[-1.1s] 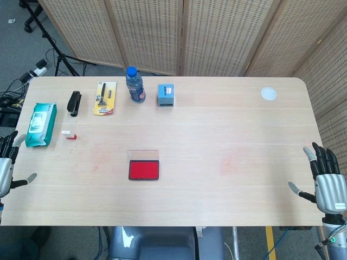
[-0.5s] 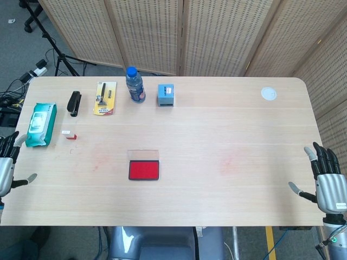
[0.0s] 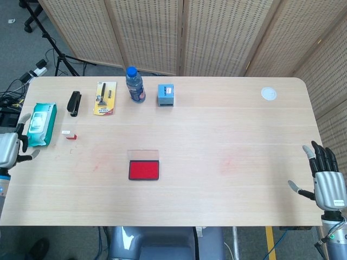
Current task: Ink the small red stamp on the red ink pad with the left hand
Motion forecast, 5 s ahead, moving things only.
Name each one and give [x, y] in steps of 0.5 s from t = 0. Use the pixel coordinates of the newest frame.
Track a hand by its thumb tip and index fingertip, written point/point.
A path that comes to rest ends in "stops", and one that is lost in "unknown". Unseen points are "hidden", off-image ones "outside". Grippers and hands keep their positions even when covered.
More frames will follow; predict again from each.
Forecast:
small red and white stamp: [69, 135] [69, 135] [69, 135] [69, 135] [69, 135] [69, 135] [71, 132] [88, 137] [111, 158] [119, 170] [133, 167]
left robot hand: [39, 150]/[30, 114] [52, 142]/[53, 120] [63, 140]/[65, 126] [66, 138]/[67, 128] [67, 137]/[68, 129] [68, 135]/[69, 130] [69, 133]/[70, 128] [85, 139]/[87, 133] [105, 160]/[109, 155] [115, 171]/[120, 167] [131, 169]/[135, 164]

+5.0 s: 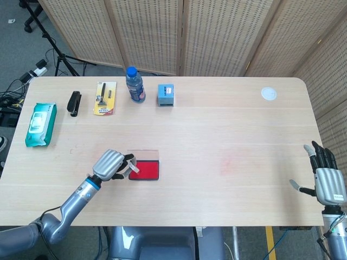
small red and white stamp: [133, 167] [137, 167] [138, 168] [138, 169] [137, 169] [133, 163] [114, 152] [92, 142] [91, 144] [94, 146] [95, 144]
left robot hand: [131, 169]/[135, 164] [135, 168]/[139, 163] [136, 168]/[140, 164] [137, 170]/[140, 165] [136, 169]/[140, 165] [130, 164]/[134, 160] [111, 153]/[114, 149] [90, 143]/[92, 139] [89, 144]/[91, 140] [92, 147]/[94, 142] [93, 145]/[95, 140]
right robot hand: [290, 180]/[304, 145] [290, 179]/[303, 145] [289, 179]/[303, 145] [290, 179]/[304, 145] [290, 179]/[304, 145] [289, 180]/[303, 145] [287, 180]/[300, 145] [285, 181]/[296, 146] stops

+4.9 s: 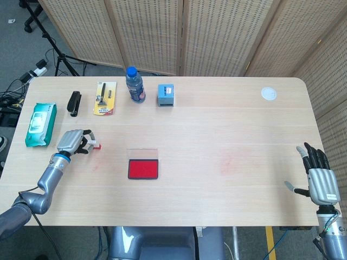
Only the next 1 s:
left robot hand: [93, 145]/[94, 140] [94, 144]/[97, 136] [89, 142]/[92, 127]

